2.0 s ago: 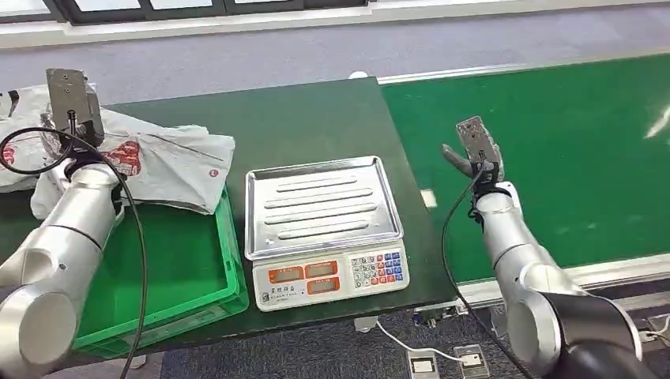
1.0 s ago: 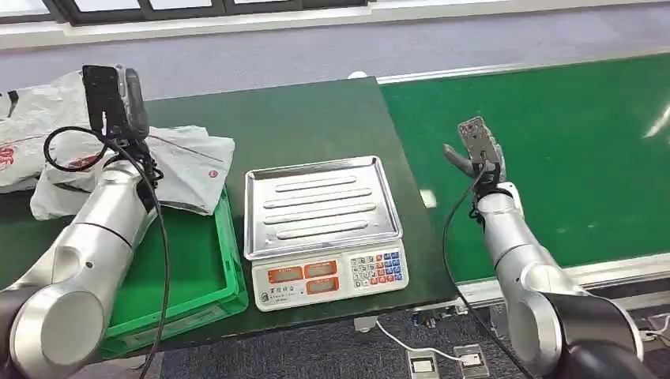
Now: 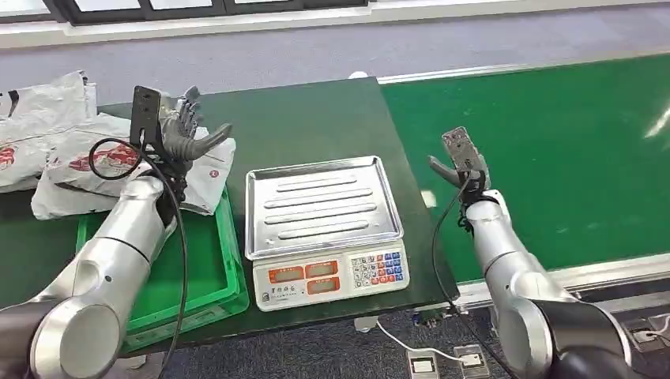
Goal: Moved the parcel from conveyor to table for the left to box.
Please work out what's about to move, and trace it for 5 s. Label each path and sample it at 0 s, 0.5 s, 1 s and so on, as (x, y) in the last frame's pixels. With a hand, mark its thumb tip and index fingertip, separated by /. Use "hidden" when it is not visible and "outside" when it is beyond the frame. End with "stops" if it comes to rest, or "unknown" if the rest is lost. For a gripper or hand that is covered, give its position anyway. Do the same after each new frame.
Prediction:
white parcel with red print: hidden (649, 200) (632, 207) (624, 208) (616, 210) (607, 211) (599, 213) (592, 213) (586, 214) (579, 216) (569, 217)
left robot hand: (230, 127)/(195, 88) (225, 129)/(189, 92) (230, 122)/(191, 91) (234, 125)/(195, 94) (238, 133)/(196, 99) (233, 133)/(195, 104) (230, 144)/(191, 115) (228, 147)/(188, 117) (226, 150)/(186, 119) (218, 151)/(176, 119) (227, 149)/(187, 117)
right robot hand: (429, 158)/(468, 139) (424, 152)/(461, 132) (423, 142)/(461, 124) (425, 146)/(463, 127) (438, 150)/(475, 131) (452, 138)/(486, 122) (492, 173)/(508, 161) (480, 162)/(509, 145) (467, 151)/(510, 129) (447, 127)/(492, 104) (440, 120)/(483, 103)

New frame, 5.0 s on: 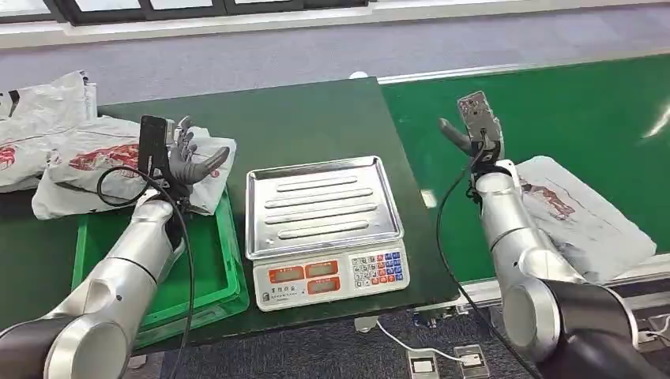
white parcel with red print: (569, 217) (561, 218) (553, 218) (545, 219) (537, 220) (526, 219) (515, 218) (505, 216) (496, 212) (490, 173) (475, 45)
left robot hand: (227, 149)/(187, 117) (241, 148)/(203, 116) (248, 149)/(211, 117) (252, 152)/(215, 119) (251, 154)/(214, 121) (247, 164)/(212, 130) (245, 163)/(210, 131) (246, 164)/(211, 132) (248, 165)/(213, 132) (252, 162)/(217, 127) (264, 146)/(228, 109)
right robot hand: (440, 120)/(483, 103) (446, 153)/(482, 132) (473, 176)/(508, 157) (505, 189)/(552, 172) (525, 208)/(573, 192) (519, 234)/(559, 225) (505, 237)/(538, 233) (502, 235)/(529, 233) (499, 229)/(526, 228) (496, 189)/(528, 186) (494, 79)/(524, 57)

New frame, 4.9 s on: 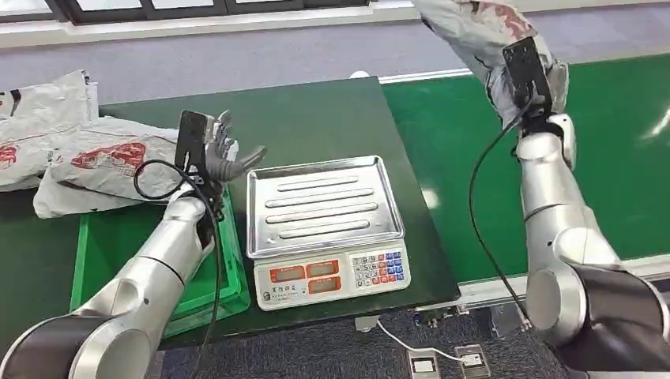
white parcel with red print: (493, 44) (402, 51) (296, 71) (266, 76) (272, 86) (285, 103) (294, 151) (298, 171) stops
left robot hand: (264, 149)/(228, 111) (264, 137)/(226, 101) (262, 134)/(222, 98) (260, 134)/(220, 101) (251, 135)/(210, 103) (250, 136)/(210, 103) (250, 137)/(210, 104) (250, 138)/(210, 105) (251, 140)/(211, 105) (254, 134)/(215, 94) (256, 121)/(219, 76)
right robot hand: (510, 79)/(540, 58) (432, 79)/(459, 55) (336, 87)/(354, 68) (312, 92)/(333, 70) (315, 105)/(341, 84) (324, 110)/(346, 89) (323, 110)/(343, 78) (324, 109)/(343, 73) (363, 102)/(387, 70) (409, 106)/(438, 79) (445, 118)/(477, 94)

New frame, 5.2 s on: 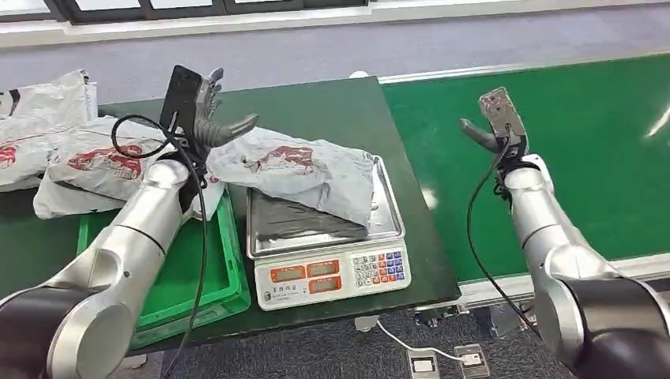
white parcel with red print: (298, 173) (298, 173) (298, 173) (299, 173) (300, 174) (297, 175) (292, 178) (288, 176) (280, 153) (272, 130) (258, 110)
white parcel with red print: (139, 162) (139, 162) (139, 164) (138, 165) (138, 165) (137, 166) (134, 169) (131, 169) (125, 174) (120, 178) (115, 183)
left robot hand: (256, 116)/(221, 69) (269, 124)/(248, 62) (282, 162)/(285, 104) (289, 192)/(308, 144) (293, 202)/(319, 157) (299, 213)/(327, 170) (300, 217)/(311, 202) (294, 207)/(303, 195) (274, 161)/(278, 148) (255, 115)/(253, 101) (230, 78)/(222, 63)
right robot hand: (460, 122)/(493, 101) (451, 125)/(485, 105) (444, 137)/(478, 117) (439, 147)/(474, 127) (434, 153)/(468, 133) (426, 156)/(461, 135) (423, 158)/(458, 136) (421, 159)/(456, 138) (421, 163)/(456, 142) (421, 167)/(456, 146) (421, 171)/(457, 151)

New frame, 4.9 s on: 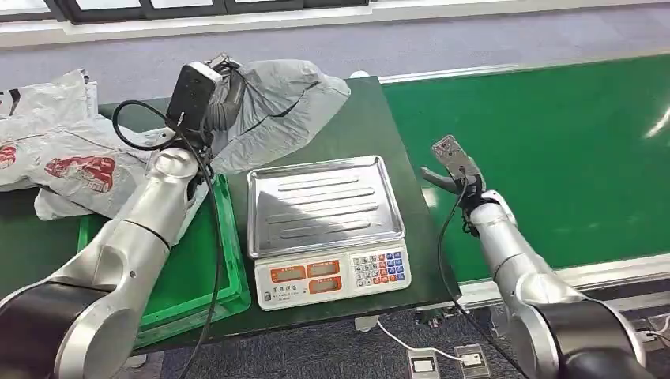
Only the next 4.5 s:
white parcel with red print: (266, 112) (227, 102) (165, 111) (98, 125) (76, 139) (82, 165) (90, 168) (103, 173) (116, 187) (117, 188)
white parcel with red print: (115, 181) (115, 188) (105, 210) (92, 237) (89, 249) (93, 253) stops
left robot hand: (239, 79)/(232, 64) (194, 76)/(183, 59) (134, 95)/(118, 73) (70, 121)/(50, 92) (53, 134)/(29, 105) (66, 139)/(32, 114) (88, 120)/(43, 98) (120, 69)/(75, 41) (149, 27)/(103, 1) (158, 23)/(111, 0)
right robot hand: (421, 170)/(456, 150) (422, 176)/(458, 155) (423, 179)/(459, 157) (424, 181)/(459, 159) (423, 181)/(459, 159) (420, 182)/(457, 160) (420, 180)/(453, 160) (428, 174)/(448, 158) (434, 174)/(450, 158) (434, 174)/(452, 157)

